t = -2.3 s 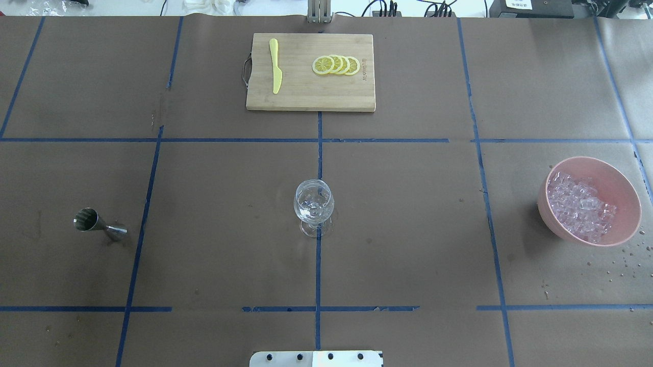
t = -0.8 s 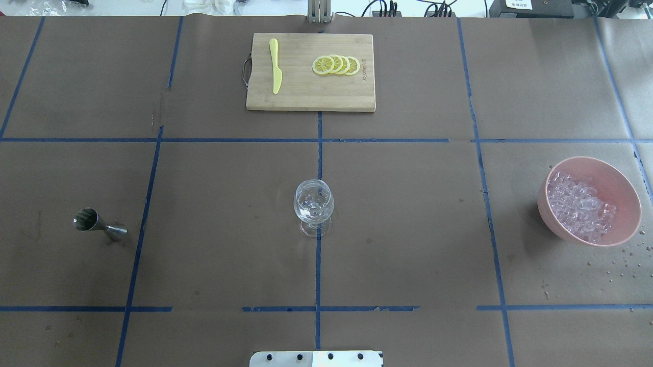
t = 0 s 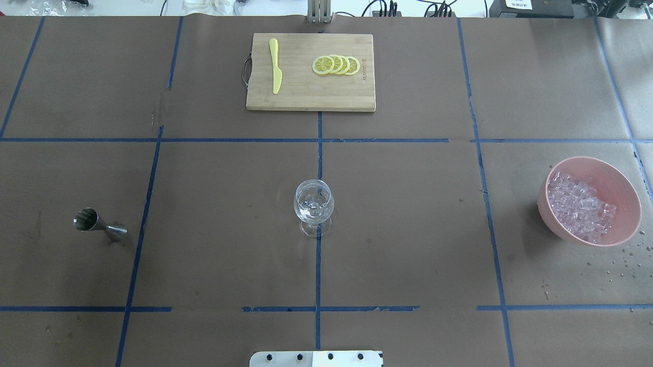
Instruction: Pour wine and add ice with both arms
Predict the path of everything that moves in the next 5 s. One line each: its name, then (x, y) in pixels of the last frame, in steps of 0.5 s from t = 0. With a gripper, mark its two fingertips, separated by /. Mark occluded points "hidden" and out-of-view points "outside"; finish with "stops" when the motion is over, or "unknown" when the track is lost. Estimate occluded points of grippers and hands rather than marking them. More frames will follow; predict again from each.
robot's left gripper: outside outside outside outside/(32, 161) (15, 194)/(51, 202) (34, 221)/(70, 228) (47, 233)/(82, 242) (60, 239)/(97, 250) (86, 240)/(122, 250) (88, 231)/(125, 240) (87, 223)/(126, 231)

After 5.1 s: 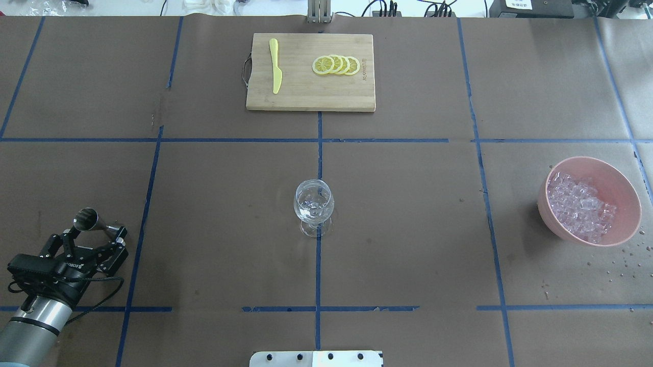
steel jigger: (100, 225) (100, 225) (100, 225) (100, 225) (100, 225) (98, 223) (102, 220) (124, 215) (147, 211) (168, 206) (183, 203)
robot's left gripper: (85, 222)/(124, 229) (84, 220)/(121, 227) (89, 220)/(121, 226) (90, 220)/(120, 226) (91, 220)/(119, 225) (102, 219)/(112, 221) (102, 218)/(111, 220) (114, 214)/(122, 216) (144, 206)/(153, 209) (174, 202)/(183, 206) (189, 200)/(198, 203)

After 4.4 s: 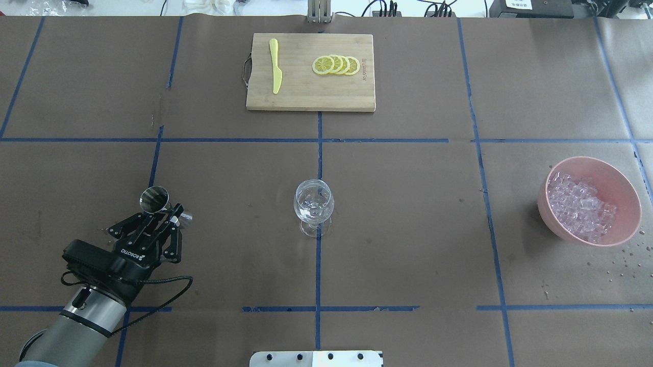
steel jigger: (164, 207) (179, 204) (208, 195) (245, 188) (266, 187) (273, 186) (274, 184) (276, 183) (278, 184) (281, 186) (279, 180)
robot's left gripper: (171, 203)/(180, 206) (184, 201)/(193, 204) (215, 191)/(224, 195) (246, 180)/(255, 186) (263, 182)/(271, 189) (272, 180)/(278, 188) (273, 175)/(277, 184) (270, 174)/(273, 183) (274, 182)/(274, 192) (279, 178)/(278, 187) (278, 172)/(277, 181)

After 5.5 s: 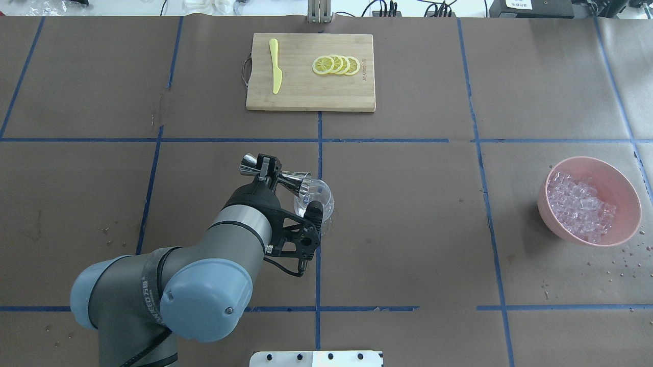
steel jigger: (278, 175) (276, 173) (276, 168) (258, 162) (245, 164) (182, 176) (114, 188) (90, 189) (91, 203) (98, 207) (100, 210)
robot's left gripper: (276, 168)/(274, 177) (275, 165)/(273, 175) (274, 160)/(273, 170) (258, 159)/(262, 169) (232, 169)/(239, 177) (180, 184)/(189, 190) (119, 189)/(127, 190) (95, 191)/(104, 192) (97, 201)/(105, 202) (105, 205)/(114, 206) (109, 210)/(118, 211)

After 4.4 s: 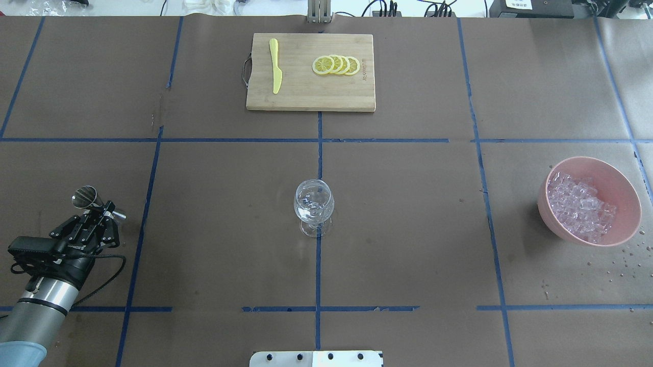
steel jigger: (97, 206) (100, 209) (102, 213) (104, 216) stops
robot's left gripper: (103, 203)/(112, 204) (108, 209)/(117, 210) (109, 212)/(118, 213) (108, 212)/(118, 214) (96, 214)/(127, 219) (94, 219)/(129, 228) (82, 230)/(118, 245) (53, 239)/(85, 263) (5, 226)/(32, 257) outside/(14, 255) outside/(13, 253)
robot's right gripper: outside outside outside outside outside outside outside outside (611, 171)/(645, 167) (575, 198)/(610, 196) (568, 208)/(601, 206)

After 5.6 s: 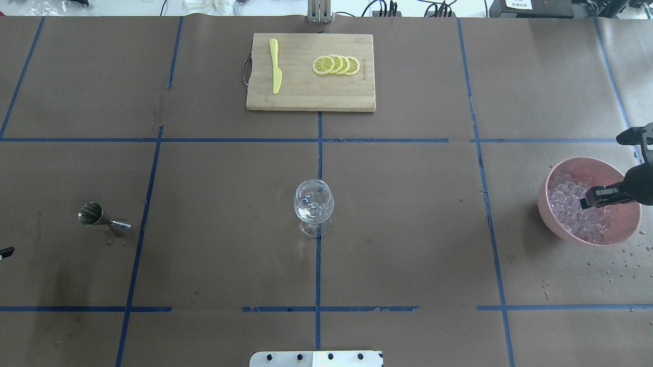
clear ice cube: (587, 206) (580, 197) (558, 162) (510, 144) (397, 158) (335, 179) (324, 186) (312, 193) (313, 203) stops
robot's left gripper: outside/(11, 250) outside/(4, 250) outside outside outside outside outside outside outside outside outside
robot's right gripper: (578, 210)/(587, 210) (576, 203)/(585, 202) (551, 164)/(561, 164) (476, 144)/(485, 147) (388, 155)/(398, 160) (323, 180)/(334, 185) (309, 190)/(321, 195) (298, 185)/(331, 199) (348, 169)/(388, 187) (467, 163)/(507, 172) (584, 175)/(624, 170)

